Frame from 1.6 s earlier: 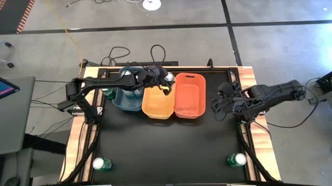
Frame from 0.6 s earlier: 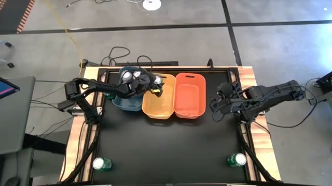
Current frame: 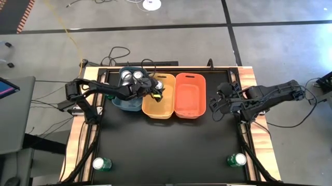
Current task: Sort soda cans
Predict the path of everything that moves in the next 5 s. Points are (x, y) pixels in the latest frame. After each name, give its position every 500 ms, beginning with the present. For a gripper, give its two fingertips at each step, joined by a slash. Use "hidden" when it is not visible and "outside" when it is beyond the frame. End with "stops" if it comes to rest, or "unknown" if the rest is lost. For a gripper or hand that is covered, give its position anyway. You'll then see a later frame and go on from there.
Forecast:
green soda can: (237, 160) (237, 160) (237, 160) (237, 160) (237, 160) (237, 160) (237, 160) (234, 163) (227, 165) (213, 152) (189, 131)
left gripper: (161, 83)/(164, 90) (161, 81)/(164, 88) (160, 81)/(164, 88) (158, 88)/(162, 103) (162, 115)/(158, 131) (166, 139)/(158, 152) (163, 146)/(157, 159) (163, 145)/(157, 160) (164, 143)/(159, 158) (159, 133)/(156, 148) (145, 121)/(151, 136)
right gripper: (210, 98)/(210, 100) (209, 98)/(210, 100) (209, 102)/(209, 105) (212, 123)/(213, 129) (225, 139)/(229, 151) (230, 152)/(234, 165) (229, 155)/(232, 167) (229, 157)/(230, 169) (223, 159)/(223, 171) (209, 146)/(210, 158) (185, 126)/(188, 137)

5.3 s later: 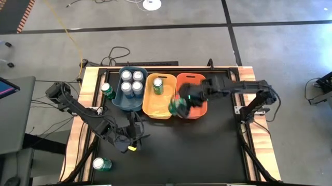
green soda can: (176, 107) (166, 96) (167, 93) (168, 91) (169, 90) (169, 90) (170, 90) (170, 90) (170, 90) (169, 95) (168, 94)
left gripper: (144, 120)/(150, 135) (143, 117)/(150, 131) (143, 116)/(149, 129) (142, 115)/(149, 129) (142, 114)/(148, 128) (139, 114)/(146, 127) (138, 114)/(145, 127) (138, 114)/(145, 127) (136, 114)/(144, 127) (133, 117)/(141, 130) (133, 118)/(140, 131)
right gripper: (172, 102)/(176, 114) (163, 92)/(167, 103) (164, 89)/(169, 99) (165, 87)/(170, 97) (166, 86)/(171, 96) (167, 86)/(171, 96) (167, 86)/(172, 96) (167, 86)/(172, 96) (167, 86)/(172, 96) (167, 90)/(170, 101) (166, 89)/(170, 100)

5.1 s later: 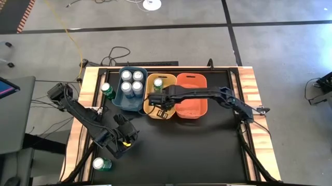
green soda can: (168, 94) (168, 90) hidden (169, 86) stops
left gripper: (133, 118)/(140, 131) (133, 118)/(140, 131) (133, 118)/(140, 131) (131, 117)/(139, 128) (117, 103)/(128, 111) (105, 90)/(117, 94) (104, 90)/(117, 91) (104, 91)/(116, 89) (104, 93)/(115, 90) (104, 93)/(114, 89) (100, 92)/(110, 88)
right gripper: (166, 89)/(170, 100) (166, 85)/(170, 96) (166, 83)/(171, 93) (164, 84)/(173, 94) (167, 87)/(175, 96) (170, 91)/(176, 96) (173, 93)/(177, 96) (177, 98)/(180, 101) (181, 101)/(183, 104) (201, 106)/(201, 110) (212, 102)/(212, 104)

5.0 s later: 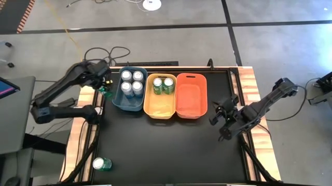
green soda can: (104, 90) (129, 91) (154, 92) (160, 94) (160, 95) (158, 96) stops
left gripper: (100, 92)/(110, 88) (125, 95)/(133, 88) (151, 97)/(158, 88) (157, 99)/(164, 90) (157, 99)/(164, 91) (153, 100)/(164, 91) (147, 102)/(157, 90) (121, 129)/(130, 130) (100, 152)/(109, 164) (100, 158)/(109, 170) (102, 157)/(108, 170)
right gripper: (212, 102)/(212, 104) (211, 104)/(211, 105) (210, 103)/(210, 104) (210, 105)/(210, 106) (210, 105)/(210, 107) (210, 105)/(210, 107) (210, 105)/(210, 107) (209, 107)/(209, 108) stops

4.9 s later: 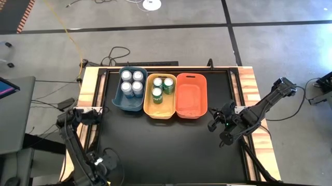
green soda can: (102, 164) (102, 164) (103, 164) (108, 161) (132, 147) (151, 129) (163, 106) (168, 96) stops
left gripper: (102, 157)/(108, 171) (102, 158)/(107, 170) (103, 158)/(107, 170) (109, 156)/(111, 167) (135, 142)/(133, 153) (154, 124)/(152, 135) (164, 100)/(165, 112) (168, 91)/(170, 102) stops

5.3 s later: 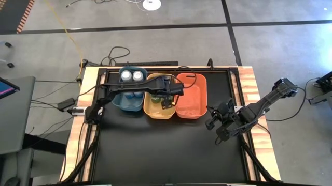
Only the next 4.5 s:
left gripper: (166, 89)/(171, 103) (151, 105)/(158, 113) (134, 123)/(144, 125) (132, 128)/(135, 133) (132, 126)/(134, 128) (143, 131)/(143, 132) (145, 122)/(146, 125) (146, 116)/(146, 120) (142, 114)/(143, 116) (139, 112)/(140, 113)
right gripper: (206, 106)/(206, 107) (203, 115)/(203, 116) (200, 126)/(199, 127) (190, 130)/(190, 131) (193, 128)/(193, 129) (204, 122)/(204, 123) (206, 116)/(206, 117) (207, 111)/(207, 113) (205, 109)/(205, 111) (203, 107)/(203, 108)

